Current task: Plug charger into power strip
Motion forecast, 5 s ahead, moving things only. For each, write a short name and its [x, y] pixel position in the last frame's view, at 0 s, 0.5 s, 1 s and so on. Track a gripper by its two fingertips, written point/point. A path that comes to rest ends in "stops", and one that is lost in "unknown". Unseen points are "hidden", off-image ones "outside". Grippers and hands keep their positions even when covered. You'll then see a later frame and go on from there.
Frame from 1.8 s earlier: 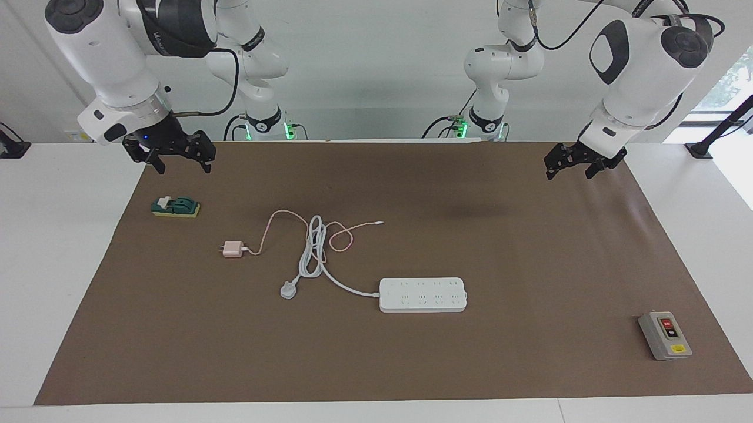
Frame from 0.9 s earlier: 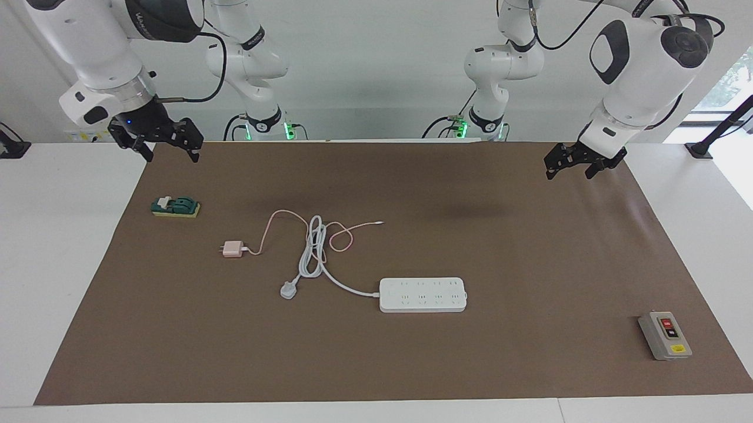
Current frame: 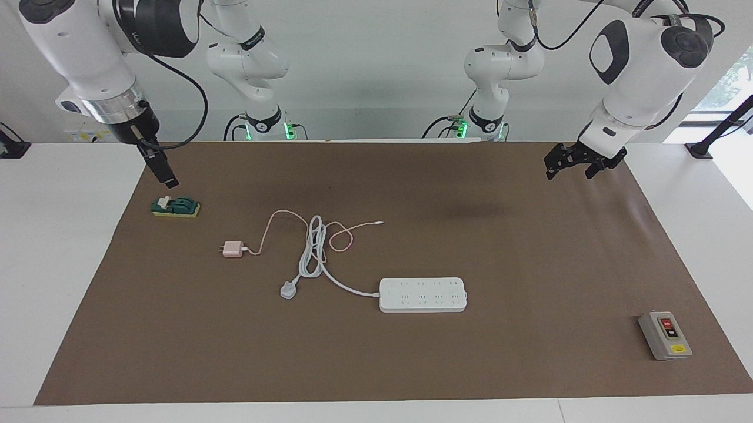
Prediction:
robot's right gripper: [158, 157]/[173, 183] [187, 171]/[189, 202] [193, 201]/[186, 234] [212, 216]/[206, 247] [219, 222]/[214, 251] [225, 230]/[221, 258] [230, 230]/[226, 258] [232, 233]/[229, 260] stops

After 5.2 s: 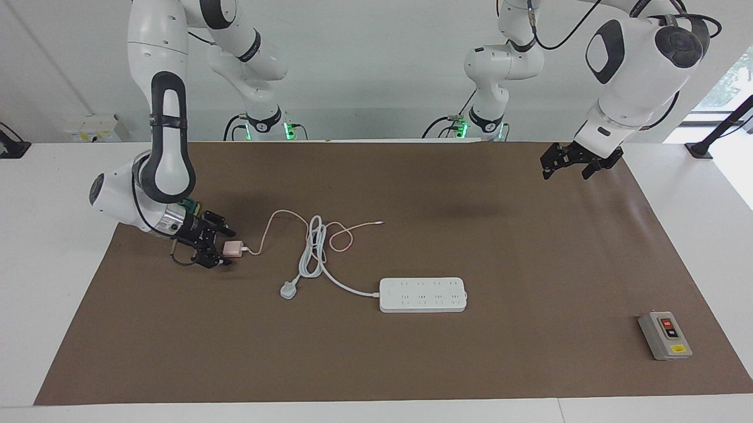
pink charger with cable: [233, 249] [231, 249] [232, 245] [282, 230] [360, 209] [400, 193] [426, 189] [424, 196] stops
robot's left gripper: [548, 176]/[584, 175] [538, 175]/[574, 176] [522, 170]/[551, 178] [499, 173]/[515, 189] [483, 197]/[485, 215] [474, 209]/[465, 223] [463, 202]/[454, 217] [460, 191]/[451, 209] [433, 191]/[429, 209] [430, 190]/[425, 208] [427, 192]/[423, 207]
robot's right gripper: [234, 239]/[231, 261] [233, 246]/[231, 259] [233, 238]/[232, 253] [303, 218]/[303, 234] [365, 203]/[363, 220] [407, 186]/[404, 203] [427, 184]/[425, 200] [421, 193]/[420, 208] stops

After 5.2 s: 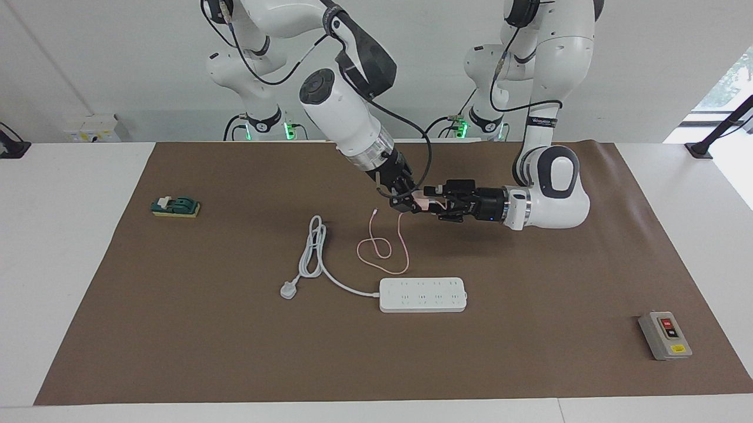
pink charger with cable: [420, 200] [420, 200] [421, 202] [423, 206] [444, 226] [463, 238] [471, 254] [470, 268] [467, 276] [459, 278] [457, 277]
robot's left gripper: [426, 192]/[422, 207] [422, 196]/[421, 204] [423, 197]/[421, 205] [427, 201]/[427, 209] [445, 220]/[450, 228] [466, 232]/[474, 241] [473, 252]/[482, 262] [473, 262]/[480, 272] [468, 272]/[476, 281] [460, 273]/[467, 282] [460, 272]/[467, 281]
robot's right gripper: [416, 196]/[417, 211] [416, 196]/[416, 211] [415, 193]/[415, 213] [386, 181]/[387, 212] [306, 167]/[319, 191] [215, 151]/[246, 161] [163, 156]/[202, 161] [157, 168]/[199, 170] stops

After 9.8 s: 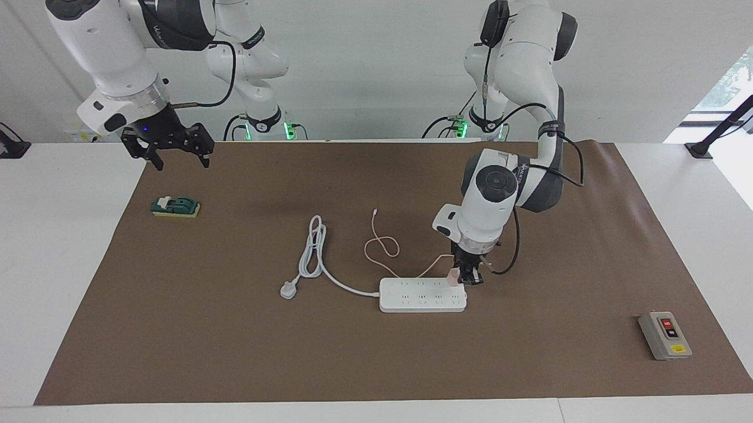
robot's left gripper: [458, 270]/[463, 281] [458, 271]/[462, 282] [458, 273]/[461, 283] [458, 274]/[459, 285] [447, 267]/[451, 291] [444, 233]/[461, 264] [461, 174]/[494, 196] [495, 155]/[535, 155] [538, 155]/[574, 150] [541, 144]/[576, 138] [542, 144]/[577, 138]

